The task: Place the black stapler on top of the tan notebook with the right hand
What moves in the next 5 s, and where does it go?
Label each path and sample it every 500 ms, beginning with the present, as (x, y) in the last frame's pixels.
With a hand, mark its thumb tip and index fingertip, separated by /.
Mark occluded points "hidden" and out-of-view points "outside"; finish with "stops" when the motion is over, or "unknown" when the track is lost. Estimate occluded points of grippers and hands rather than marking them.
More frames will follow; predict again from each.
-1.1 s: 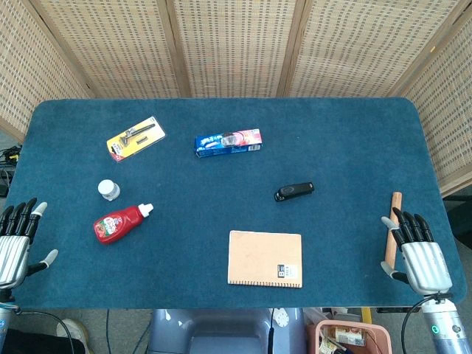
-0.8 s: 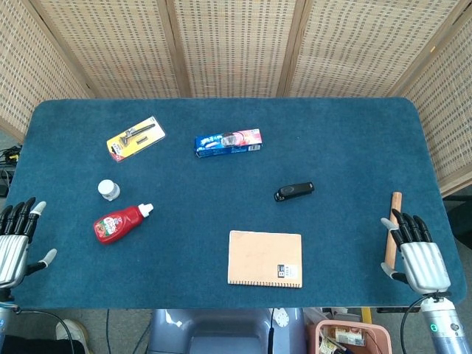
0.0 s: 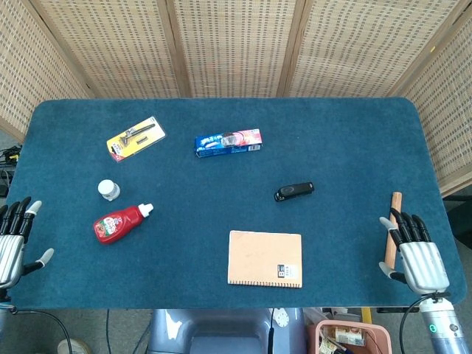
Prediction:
black stapler: (294, 192) (294, 192) (294, 192) (294, 192) (294, 192) (295, 194) (292, 203) (286, 215) (270, 246) (268, 258) (268, 257)
left robot hand: (52, 249)/(40, 201) (51, 249)/(38, 201) (46, 246)/(31, 198) (42, 245)/(25, 198) (44, 246)/(29, 198) (45, 245)/(29, 197) (46, 245)/(31, 198) (49, 247)/(35, 200) stops
right robot hand: (381, 263)/(381, 218) (372, 253)/(371, 209) (326, 212)/(318, 173) (310, 204)/(302, 173) (306, 203)/(299, 176) (301, 203)/(295, 183) (296, 212)/(290, 195) (291, 226)/(284, 209) (270, 256)/(265, 239) (267, 269)/(259, 249) (265, 269)/(256, 248)

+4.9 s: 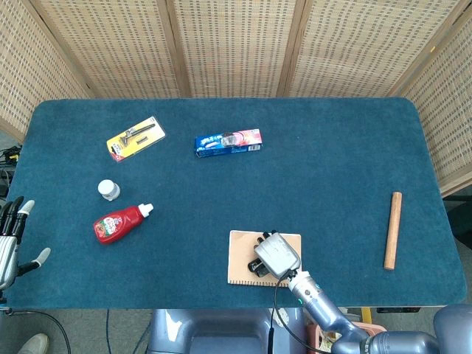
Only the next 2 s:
right robot hand: (265, 269)/(257, 249) (265, 268)/(256, 245) (263, 265)/(249, 240) (288, 243)/(271, 204) (334, 241)/(323, 198)

